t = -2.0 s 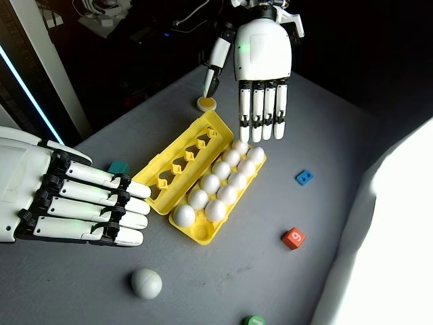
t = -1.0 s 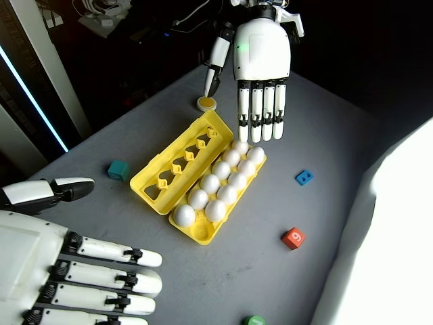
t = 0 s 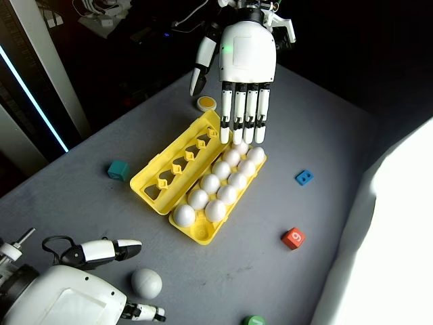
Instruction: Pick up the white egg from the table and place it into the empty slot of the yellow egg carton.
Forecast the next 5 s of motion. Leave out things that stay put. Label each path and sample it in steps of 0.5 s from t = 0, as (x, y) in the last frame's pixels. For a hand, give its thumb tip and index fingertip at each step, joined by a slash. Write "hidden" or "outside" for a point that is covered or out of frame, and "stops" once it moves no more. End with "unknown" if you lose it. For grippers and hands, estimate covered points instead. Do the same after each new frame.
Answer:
white egg: (147, 284) (147, 284) (147, 284) (147, 284) (148, 283) (152, 280) (153, 277) (155, 277) (158, 266) (162, 253) (164, 244)
left robot hand: (141, 246)/(164, 316) (144, 251)/(162, 319) (147, 256)/(160, 322) (144, 259)/(165, 318) (137, 266)/(161, 314) (138, 270)/(160, 308) (138, 274)/(160, 307) (139, 279)/(160, 307) (146, 262)/(169, 305) (153, 242)/(180, 303) (156, 229)/(193, 274)
right robot hand: (192, 95)/(224, 143) (198, 99)/(230, 145) (203, 102)/(237, 146) stops

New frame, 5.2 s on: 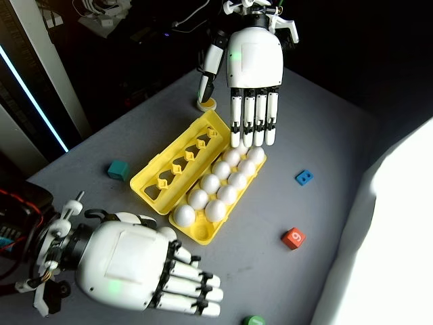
left robot hand: (156, 224)/(198, 260) (154, 228)/(200, 250) (159, 231)/(198, 251) (163, 228)/(193, 249) (162, 227)/(195, 247) (156, 225)/(207, 246) (156, 221)/(209, 242) (159, 220)/(205, 241) (165, 225)/(193, 244) (171, 224)/(197, 244) (183, 213)/(209, 232)

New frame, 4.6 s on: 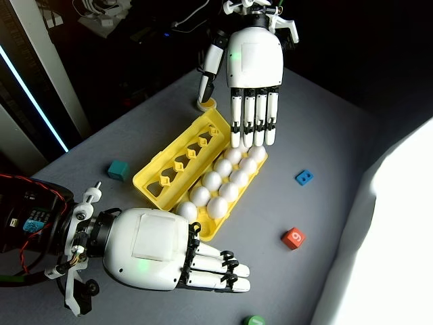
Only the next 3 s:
left robot hand: (173, 224)/(198, 244) (186, 210)/(212, 230) (192, 208)/(218, 228) (191, 206)/(226, 227) (178, 204)/(224, 226) (130, 196)/(176, 226) (83, 189)/(127, 226)
right robot hand: (201, 103)/(235, 147) (201, 103)/(235, 147) (201, 102)/(235, 147) (201, 102)/(235, 147) (202, 102)/(236, 147) (205, 100)/(240, 145) (208, 99)/(244, 144)

